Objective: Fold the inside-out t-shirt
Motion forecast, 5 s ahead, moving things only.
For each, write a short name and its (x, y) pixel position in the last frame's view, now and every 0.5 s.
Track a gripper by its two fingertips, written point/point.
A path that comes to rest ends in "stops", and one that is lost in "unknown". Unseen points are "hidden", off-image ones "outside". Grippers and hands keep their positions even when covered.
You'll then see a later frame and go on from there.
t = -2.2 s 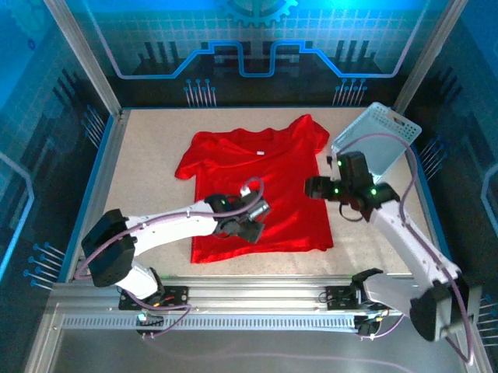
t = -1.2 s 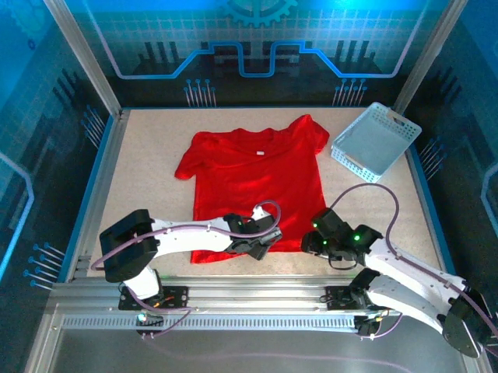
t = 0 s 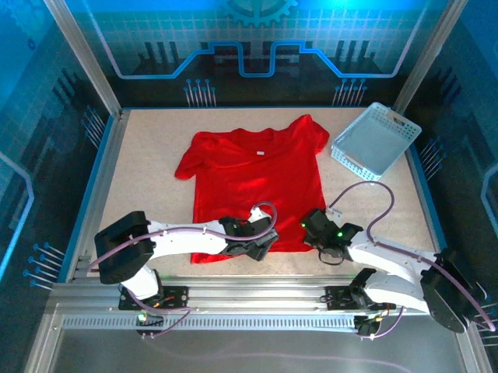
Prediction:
robot's left gripper: (240, 233)/(261, 246) (265, 221)/(287, 238) (267, 224)/(286, 239) (269, 222)/(270, 223) (269, 215)/(270, 215) (272, 204)/(273, 205) (272, 200)/(272, 200) (269, 200)/(270, 200) (286, 187)/(286, 187) (291, 187)/(291, 187) (290, 179)/(291, 180)
robot's right gripper: (315, 235)/(315, 235) (313, 223)/(313, 223) (312, 222)/(313, 222) (312, 218)/(313, 218) (277, 240)/(290, 235) (255, 244)/(267, 235) (255, 235)/(268, 228) (264, 213)/(277, 209) (254, 206)/(268, 202) (264, 178)/(278, 179) (253, 181)/(268, 181)

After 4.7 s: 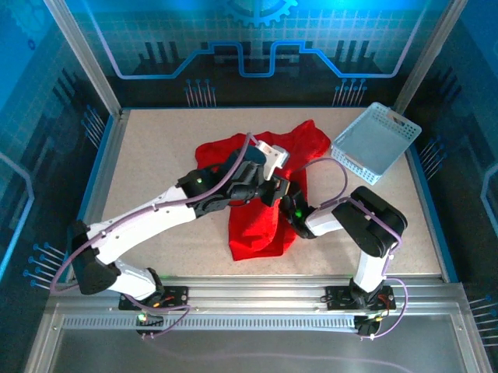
red t-shirt: (263, 182) (263, 187) (266, 181) (274, 176) (284, 169) (284, 164) (278, 155) (275, 161) (272, 168) (272, 180) (272, 192)
robot's left gripper: (286, 184)/(287, 184) (300, 173)/(301, 173) (317, 175)/(317, 175) (308, 179)/(309, 179) (339, 196)/(340, 196) (332, 190)/(333, 190) (317, 185)/(317, 185) (312, 192)/(312, 192) (321, 197)/(321, 197) (330, 199)/(330, 199) (270, 139)/(271, 139)
robot's right gripper: (261, 178)/(275, 179) (245, 179)/(261, 179) (251, 153)/(266, 156) (266, 163)/(280, 168) (257, 138)/(270, 142) (251, 135)/(265, 140) (248, 140)/(266, 143) (252, 151)/(269, 153) (256, 168)/(267, 170) (259, 178)/(261, 178) (263, 191)/(264, 191)

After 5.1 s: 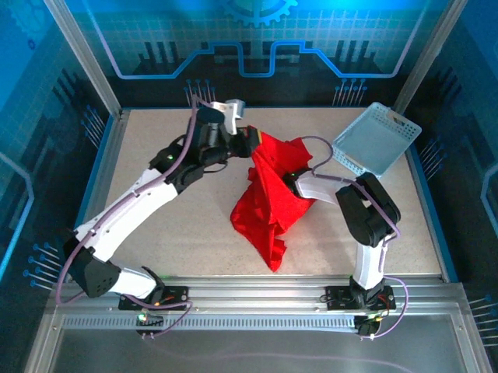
red t-shirt: (272, 194) (260, 194) (260, 193) (269, 176) (269, 171) (260, 180) (252, 187) (248, 185) (247, 185) (242, 195) (244, 209)
robot's left gripper: (258, 134)/(259, 134) (205, 144)/(206, 144) (208, 175)/(209, 174) (209, 190)/(210, 190) (228, 164)/(249, 164) (249, 168)/(263, 172) (258, 169)/(258, 169) (253, 160)/(254, 160) (231, 143)/(232, 142) (227, 156)/(227, 156) (229, 221)/(236, 222)
robot's right gripper: (265, 191)/(266, 192) (273, 191)/(273, 191) (272, 174)/(273, 174) (299, 139)/(300, 139) (277, 147)/(278, 147) (264, 153)/(264, 153) (258, 155)/(259, 155) (268, 173)/(287, 171) (281, 191)/(284, 191) (292, 186)/(312, 190) (260, 181)/(279, 180)

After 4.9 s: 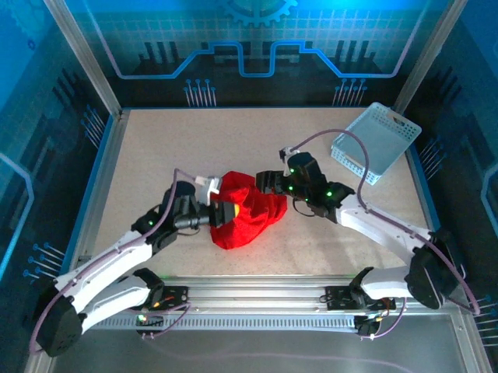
red t-shirt: (245, 208) (240, 210) (240, 211) (244, 204) (247, 197) (250, 190) (253, 193) (256, 196) (258, 199) (255, 201) (253, 202)
robot's left gripper: (237, 208)/(239, 208) (200, 218)/(221, 215) (201, 208)/(221, 201) (211, 209)/(217, 207) (204, 187)/(205, 187) (203, 164)/(210, 162) (216, 192)/(237, 199) (239, 202)/(248, 206) (245, 204)/(246, 204) stops
robot's right gripper: (260, 177)/(280, 176) (251, 196)/(270, 193) (238, 211)/(254, 206) (238, 211)/(239, 210) (272, 172)/(273, 171) (275, 160)/(275, 159) (252, 166)/(252, 165) (246, 166)/(247, 166) (250, 166)/(263, 164) (251, 197)/(262, 193) (247, 201)/(251, 200)

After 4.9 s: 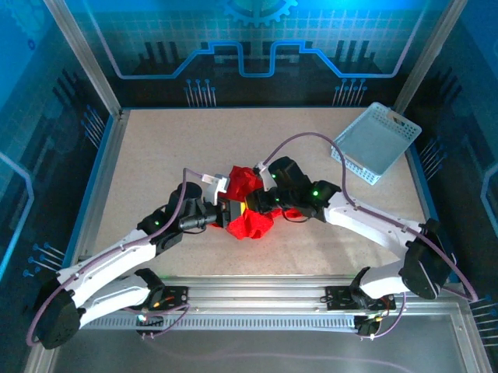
robot's left gripper: (243, 205)/(244, 205) (242, 203)/(243, 203) (239, 200)/(240, 200) (231, 194)/(233, 194) (234, 200)/(235, 200) (234, 201)/(236, 201) (230, 210)/(233, 210) (230, 210)/(234, 210) (212, 193)/(237, 192) (229, 207)/(251, 212) (252, 210)/(256, 211)
robot's right gripper: (247, 201)/(251, 199) (246, 204)/(253, 201) (254, 202)/(254, 202) (279, 195)/(280, 195) (289, 203)/(290, 203) (281, 235)/(293, 231) (266, 228)/(278, 224) (272, 218)/(272, 218) (279, 198)/(280, 198) (268, 199)/(269, 199) (266, 200)/(267, 200)

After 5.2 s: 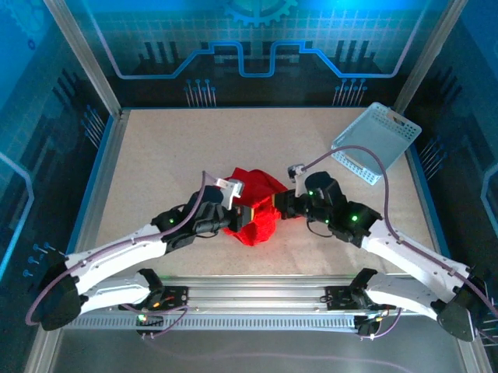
red t-shirt: (251, 204) (251, 205) (249, 205) (249, 205) (249, 205) (250, 206) (254, 207) (259, 209) (260, 209) (259, 206) (254, 193)
robot's left gripper: (253, 211)/(253, 211) (250, 214)/(250, 214) (257, 216)/(257, 216) (258, 217)/(258, 218) (258, 217)/(259, 217) (256, 216)/(262, 219) (216, 189)/(240, 190) (228, 201)/(249, 203) (245, 213)/(260, 216) (251, 217)/(252, 217) (204, 159)/(205, 159)
robot's right gripper: (274, 196)/(275, 196) (285, 201)/(294, 201) (263, 212)/(273, 208) (259, 211)/(264, 210) (260, 211)/(263, 210) (274, 206)/(274, 205) (299, 208)/(300, 207) (316, 219)/(316, 218) (320, 214)/(321, 214) (324, 210)/(324, 210) (318, 188)/(319, 187)

